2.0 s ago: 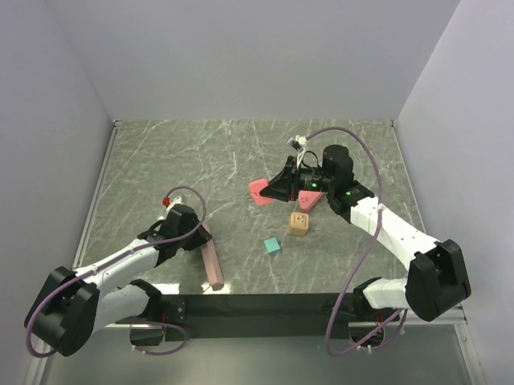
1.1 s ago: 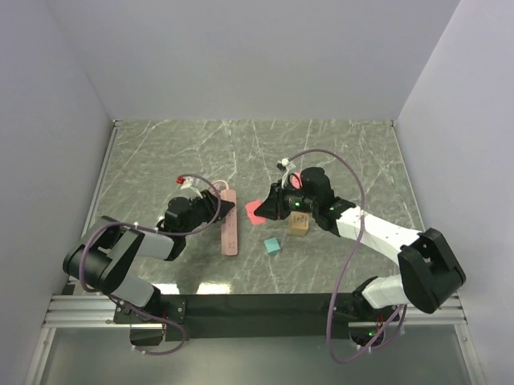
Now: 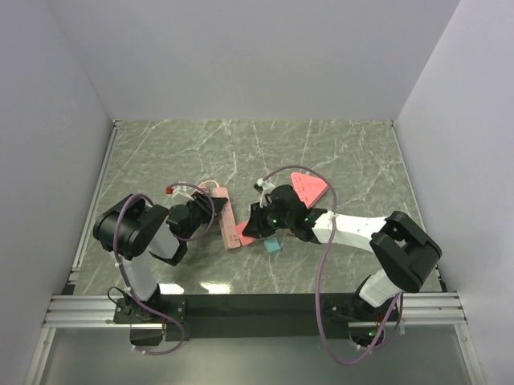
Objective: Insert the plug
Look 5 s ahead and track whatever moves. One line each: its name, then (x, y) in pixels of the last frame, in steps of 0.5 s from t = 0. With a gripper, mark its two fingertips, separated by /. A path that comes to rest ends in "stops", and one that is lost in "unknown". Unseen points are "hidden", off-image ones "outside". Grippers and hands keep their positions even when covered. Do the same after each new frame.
long pale pink power strip: (226, 218) (223, 216) (221, 216) (220, 216) (219, 216) (215, 220) (210, 224) stops
pink square plug: (245, 233) (242, 231) (240, 232) (238, 233) (235, 233) (231, 236) (226, 238) (223, 238) stops
robot's left gripper: (223, 201)/(226, 199) (218, 198)/(222, 196) (216, 198)/(221, 196) (215, 198)/(219, 196) (214, 198)/(219, 196) (210, 202)/(215, 199) (206, 207)/(211, 204) (204, 207)/(208, 204) (201, 207)/(206, 203) stops
robot's right gripper: (243, 232)/(246, 231) (239, 231)/(243, 230) (236, 232)/(240, 230) (235, 232)/(239, 231) (233, 233)/(237, 231) (228, 236)/(231, 235) (224, 238)/(227, 238) (220, 238)/(224, 237) (218, 237)/(222, 236) (216, 237)/(220, 236) (214, 237)/(218, 236)

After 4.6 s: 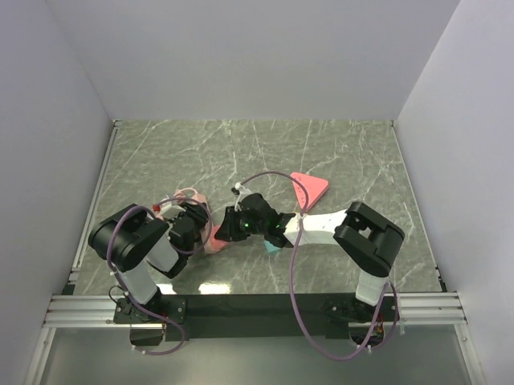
long pale pink power strip: (206, 224) (211, 225) (216, 226) (221, 227) stops
pink square plug: (218, 237) (223, 240) (228, 242) (233, 245) (238, 246) stops
robot's left gripper: (200, 206)/(205, 203) (198, 206)/(203, 202) (212, 207)/(217, 205) (213, 201)/(227, 198) (205, 194)/(226, 190) (208, 196)/(229, 194) (210, 197)/(230, 197) (235, 210)/(247, 219) (248, 225)/(254, 234) (254, 232)/(259, 239) (259, 234)/(262, 238)
robot's right gripper: (215, 237)/(219, 237) (214, 237)/(218, 236) (213, 247)/(230, 239) (249, 217)/(271, 211) (265, 225)/(286, 220) (265, 247)/(282, 241) (264, 246)/(275, 241) (256, 240)/(265, 229) stops

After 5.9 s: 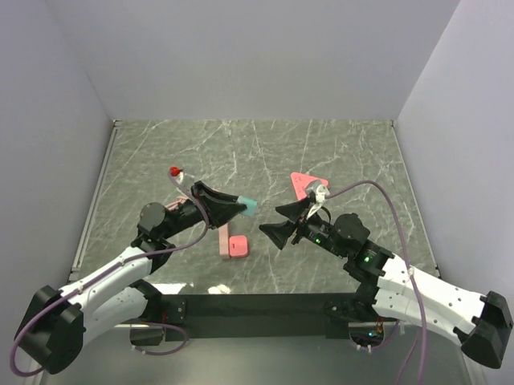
pink square plug: (238, 246) (238, 246) (238, 246) (238, 246) (238, 246) (238, 246) (238, 246) (238, 246) (236, 246) (227, 244) (226, 248)
teal plug: (247, 206) (248, 209) (251, 214) (254, 217) (255, 216) (261, 205) (261, 187) (268, 187) (268, 191) (262, 199) (247, 211)
robot's left gripper: (243, 200)/(245, 204) (242, 198)/(243, 204) (247, 207)/(247, 214) (252, 211)/(251, 219) (253, 210)/(253, 217) (242, 193)/(251, 215) (208, 196)/(232, 199) (213, 202)/(233, 202) (216, 209)/(231, 209) (215, 208)/(222, 208) (216, 206)/(222, 206)
robot's right gripper: (259, 225)/(275, 208) (257, 229)/(259, 209) (255, 228)/(258, 208) (254, 227)/(255, 214) (254, 224)/(254, 214) (261, 211)/(263, 201) (258, 193)/(263, 187) (268, 192)/(273, 187) (267, 195)/(272, 189) (261, 204)/(265, 199) (246, 213)/(250, 210)

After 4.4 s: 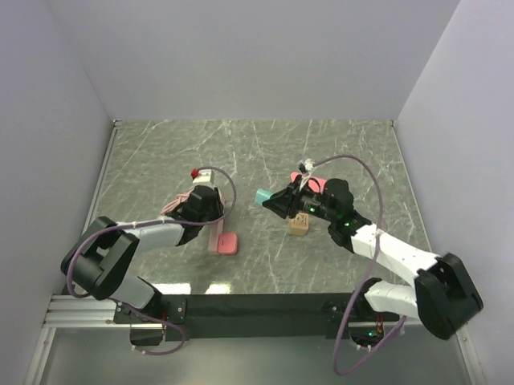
teal plug: (264, 197) (249, 209) (237, 216) (237, 216) (236, 214) (235, 213) (234, 213) (231, 213) (228, 214) (225, 215) (221, 216)
robot's left gripper: (215, 207)/(222, 206) (216, 207)/(222, 207) (217, 201)/(223, 201) (219, 201)/(226, 201) (220, 202)/(226, 203) (219, 202)/(226, 202) (217, 201)/(224, 201) (213, 202)/(220, 202) (211, 203)/(218, 203) (208, 204)/(215, 204) (204, 205)/(211, 204)
robot's right gripper: (263, 201)/(268, 197) (249, 211)/(252, 209) (236, 218)/(240, 216) (236, 218)/(239, 215) (235, 215)/(239, 213) (235, 214)/(238, 213) (233, 214)/(237, 212) (229, 215)/(233, 213) (226, 216)/(230, 214) (223, 217)/(227, 215) (220, 218)/(224, 216)

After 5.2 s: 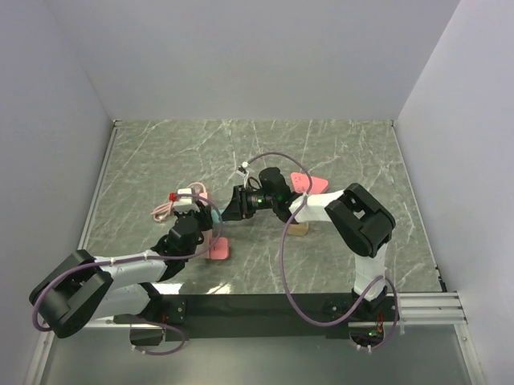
long pale pink power strip: (206, 225) (204, 226) (203, 227) (203, 229) (203, 231) (195, 234) (192, 231) (193, 232) (193, 232) (193, 232) (200, 231)
pink square plug: (219, 249) (218, 249) (215, 250) (215, 252) (214, 254) (200, 258) (198, 256) (198, 258) (195, 258) (194, 258) (206, 256)
teal plug: (219, 216) (218, 217) (218, 217) (219, 218) (220, 220) hidden hidden (252, 205) stops
robot's left gripper: (203, 206)/(210, 205) (202, 206)/(209, 206) (202, 207)/(209, 207) (202, 209)/(209, 208) (204, 211)/(210, 210) (243, 205)/(243, 205) (206, 211)/(228, 210) (189, 231)/(211, 227) (187, 231)/(211, 225) (180, 233)/(205, 225) (200, 232)/(218, 227)
robot's right gripper: (219, 218)/(223, 217) (218, 219)/(222, 218) (217, 220)/(221, 219) (217, 221)/(220, 220) (218, 223)/(221, 222) (215, 223)/(219, 222) (236, 208)/(241, 206) (250, 206)/(254, 204) stops

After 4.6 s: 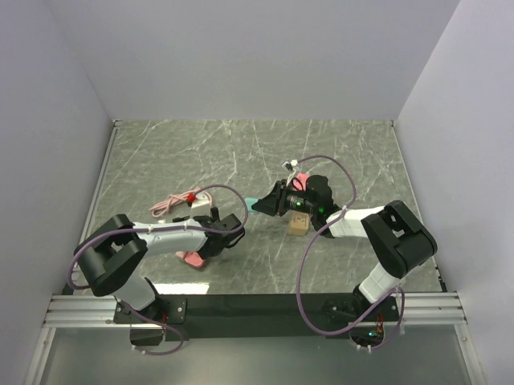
long pale pink power strip: (193, 232) (203, 231) (213, 230) (222, 229) (228, 227) (231, 225) (227, 222) (228, 222) (226, 223) stops
pink square plug: (194, 258) (211, 255) (227, 251) (237, 250) (239, 250) (240, 249) (238, 246) (237, 248) (235, 249) stops
teal plug: (253, 205) (253, 206) (254, 206) (252, 207) (249, 209) (247, 211) (244, 212) (245, 214) (243, 214) (241, 215) (238, 216)
robot's left gripper: (180, 235)/(205, 228) (211, 228)/(230, 225) (215, 229)/(232, 225) (218, 232)/(225, 231) (228, 228)/(236, 228) (230, 225)/(237, 225) (227, 220)/(233, 220) (229, 222)/(235, 223) (227, 223)/(233, 224) stops
robot's right gripper: (253, 205)/(256, 203) (253, 205)/(257, 203) (253, 205)/(257, 204) (253, 206)/(257, 205) (250, 212)/(254, 211) (244, 211)/(249, 211) (242, 213)/(246, 213) (243, 213)/(247, 213) (242, 215)/(246, 214) (238, 217)/(242, 216) (237, 216)/(241, 215)

